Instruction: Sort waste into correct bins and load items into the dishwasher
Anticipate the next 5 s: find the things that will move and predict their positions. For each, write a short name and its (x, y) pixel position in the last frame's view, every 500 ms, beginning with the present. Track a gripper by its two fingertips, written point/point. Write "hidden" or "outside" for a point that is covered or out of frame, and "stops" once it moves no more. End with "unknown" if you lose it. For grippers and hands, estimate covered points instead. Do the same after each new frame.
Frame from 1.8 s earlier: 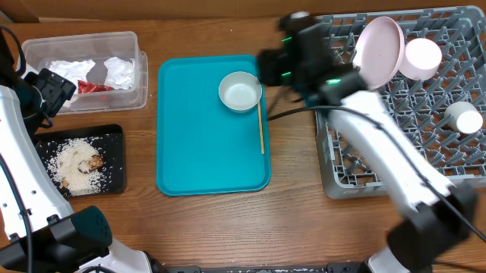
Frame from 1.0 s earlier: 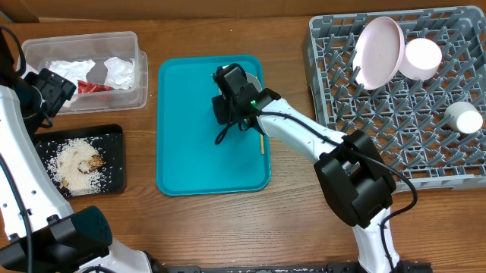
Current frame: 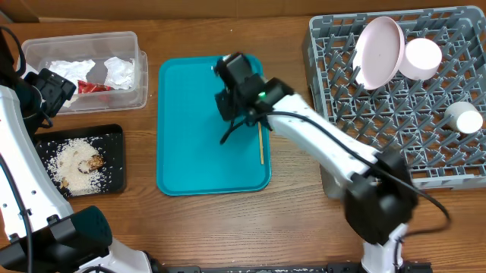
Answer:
small white bowl: hidden hidden hidden (401, 97) (404, 100) (412, 113) (420, 130) stops
robot's right gripper: (228, 98)/(229, 98) (381, 49)/(381, 49) (421, 72)/(421, 72) (407, 80)/(407, 80) (409, 87)/(409, 87) (430, 92)/(429, 94) (450, 103)/(449, 110) (443, 74)/(447, 81) (278, 87)/(314, 85) (236, 124)/(261, 121) (239, 118)/(263, 117)

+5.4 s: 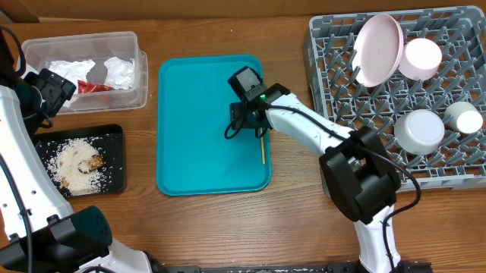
wooden chopstick: (260, 124) (260, 124) (248, 128) (270, 111) (317, 79) (351, 57) (333, 75) hidden hidden hidden hidden
robot's right gripper: (238, 121)/(261, 119) (239, 122)/(262, 120) (237, 130)/(250, 128) (247, 135)/(247, 135) (283, 58)/(283, 58) (352, 57)/(352, 57) (330, 75)/(344, 77) (342, 75)/(359, 79) (370, 127)/(389, 131) (363, 187)/(405, 190) (366, 186)/(409, 189)

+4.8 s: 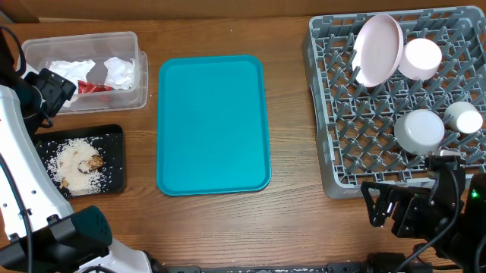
robot's left gripper: (41, 139)/(67, 99) (41, 139)/(67, 99) (41, 139)/(67, 99) (41, 139)/(67, 99) (41, 139)/(67, 99) (41, 139)/(67, 99) (41, 139)/(67, 99) (48, 140)/(77, 103) (113, 122)/(152, 103) (135, 150)/(171, 141) (137, 163)/(173, 159)
robot's right gripper: (363, 186)/(406, 190) (358, 166)/(399, 166) (338, 165)/(374, 156) (345, 157)/(383, 150) (360, 152)/(399, 153) stops

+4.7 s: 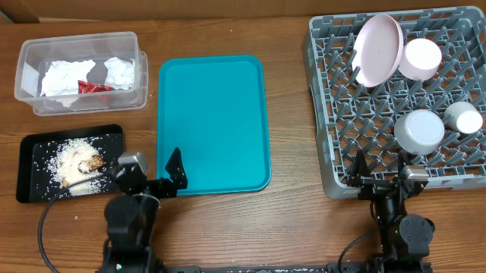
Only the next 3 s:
robot's left gripper: (140, 155)/(175, 150) (133, 162)/(171, 159) (129, 162)/(168, 159) (125, 162)/(165, 160) stops

